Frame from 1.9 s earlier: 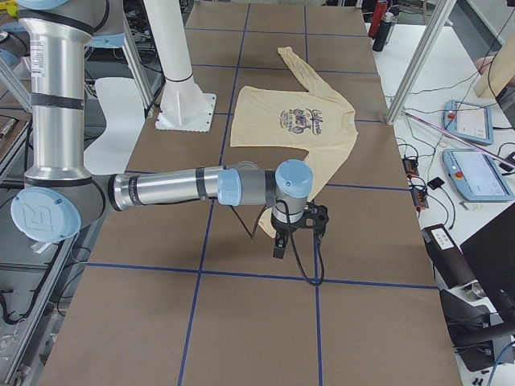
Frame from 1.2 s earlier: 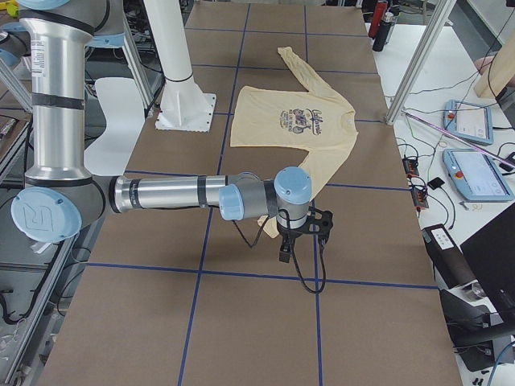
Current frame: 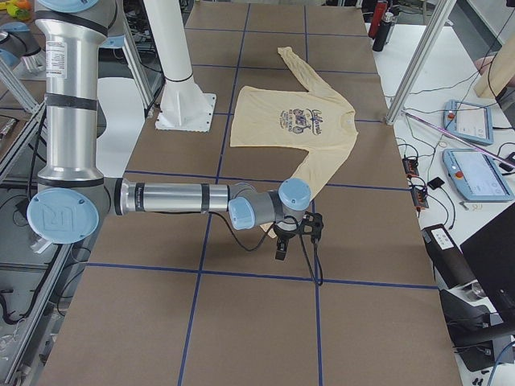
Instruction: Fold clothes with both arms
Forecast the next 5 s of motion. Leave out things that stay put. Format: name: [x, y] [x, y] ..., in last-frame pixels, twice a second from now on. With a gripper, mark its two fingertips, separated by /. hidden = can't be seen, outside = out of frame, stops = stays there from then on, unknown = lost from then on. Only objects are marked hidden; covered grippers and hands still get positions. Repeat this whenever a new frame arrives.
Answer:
robot's right gripper: [282, 231]/[279, 255] [281, 230]/[277, 253] [278, 225]/[274, 246] [277, 224]/[273, 242] [276, 225]/[272, 241] [275, 228]/[273, 238] [274, 231]/[274, 231] [277, 208]/[277, 208] [309, 152]/[309, 152] [329, 116]/[329, 116] [334, 86]/[334, 86]

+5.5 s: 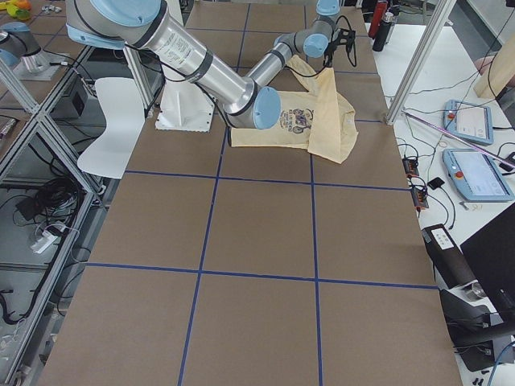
robot's left gripper: outside outside outside outside [299, 4]/[296, 9] [295, 19]/[292, 24] [293, 31]/[289, 36] [290, 39]/[287, 44] [290, 43]/[287, 48] [291, 46]/[288, 50] [289, 48]/[287, 51]
robot's right gripper: [328, 65]/[328, 65] [318, 62]/[318, 62] [316, 62]/[316, 63] [317, 50]/[315, 64] [316, 69]/[311, 86] [314, 103]/[307, 120] [313, 116]/[306, 134] stops

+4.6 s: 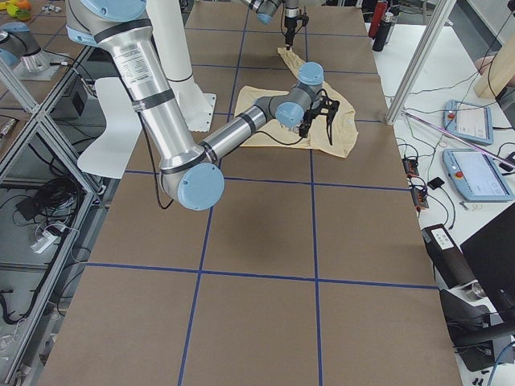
robot's left gripper: [290, 47]/[288, 51] [289, 49]/[287, 52] [286, 48]/[286, 48] [292, 36]/[292, 37] [309, 45]/[309, 45] [321, 55]/[321, 55] [327, 72]/[327, 72] [326, 88]/[326, 89] [324, 97]/[324, 97] [326, 107]/[326, 107] [327, 110]/[330, 111]
robot's right gripper: [313, 119]/[305, 136] [313, 119]/[305, 136] [312, 120]/[304, 137] [310, 125]/[302, 143] [309, 141]/[302, 159] [312, 147]/[304, 166] [314, 154]/[307, 173] [315, 157]/[308, 176] [316, 158]/[308, 177] [315, 166]/[307, 186] [314, 170]/[306, 189]

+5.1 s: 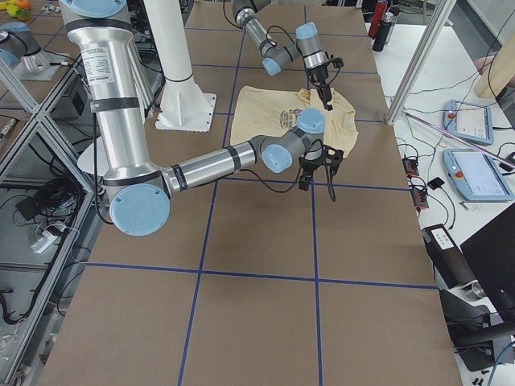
robot's left gripper: [327, 109]/[330, 110] [318, 91]/[321, 91] [306, 63]/[306, 63] [297, 45]/[296, 48] [295, 39]/[294, 43] [295, 38]/[293, 42] [295, 39]/[293, 42] [295, 39]/[293, 43] [295, 39]/[293, 42] [295, 39]/[293, 42] [293, 43]/[294, 46]
robot's right gripper: [314, 170]/[306, 189] [314, 154]/[304, 172] [294, 129]/[282, 144] [263, 125]/[251, 138] [242, 134]/[229, 146] [239, 138]/[227, 148] [238, 138]/[226, 148] [237, 139]/[226, 148] [236, 141]/[227, 148] [232, 145]/[232, 145] [232, 141]/[232, 141]

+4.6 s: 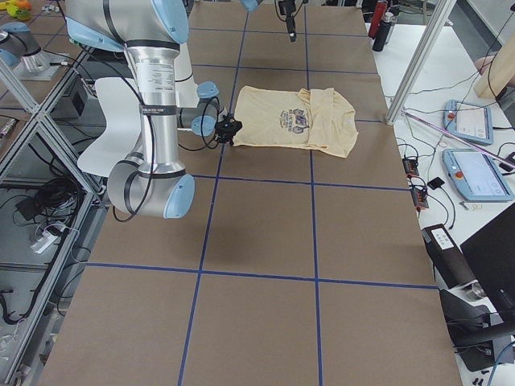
yellow long-sleeve shirt: [294, 120] [294, 120] [294, 119] [294, 119] [294, 119] [293, 119] [292, 119] [291, 118] [288, 117] [284, 115] [293, 116]
robot's left gripper: [295, 39]/[293, 42] [291, 45]/[292, 48] [266, 67]/[271, 71] [245, 82]/[249, 86] [242, 86]/[245, 90] [242, 88]/[244, 92] [244, 90]/[244, 90] [243, 87]/[243, 87] [225, 80]/[225, 80] [234, 70]/[234, 70] [269, 64]/[269, 64]
robot's right gripper: [232, 144]/[232, 144] [232, 140]/[232, 140] [230, 139]/[230, 139] [229, 139]/[229, 139] [229, 139]/[229, 139] [229, 139]/[229, 139] [229, 139]/[229, 139] [227, 137]/[227, 137] [219, 135]/[219, 135] [228, 127]/[228, 127] [269, 121]/[269, 121]

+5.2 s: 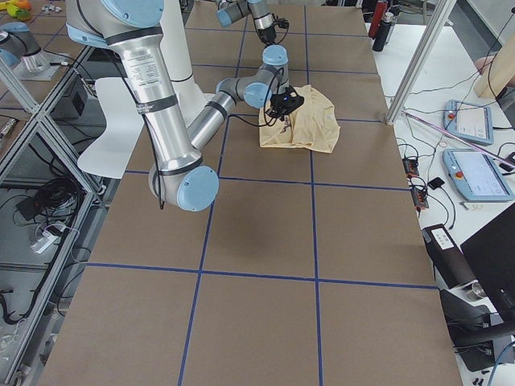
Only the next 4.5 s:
robot's left gripper: [279, 67]/[279, 67] [294, 72]/[294, 72] [308, 77]/[308, 77] [313, 81]/[314, 81] [318, 84]/[318, 84] [318, 85]/[318, 85] [320, 83]/[321, 83] [326, 75]/[328, 76] [322, 67]/[325, 68] [320, 63]/[322, 64]
robot's right gripper: [285, 120]/[285, 120] [312, 124]/[312, 124] [327, 133]/[327, 133] [326, 141]/[326, 141] [325, 145]/[325, 145] [326, 145]/[326, 145] [329, 143]/[328, 144] [339, 132]/[330, 141] [315, 130]/[304, 141] [296, 131]/[283, 142]

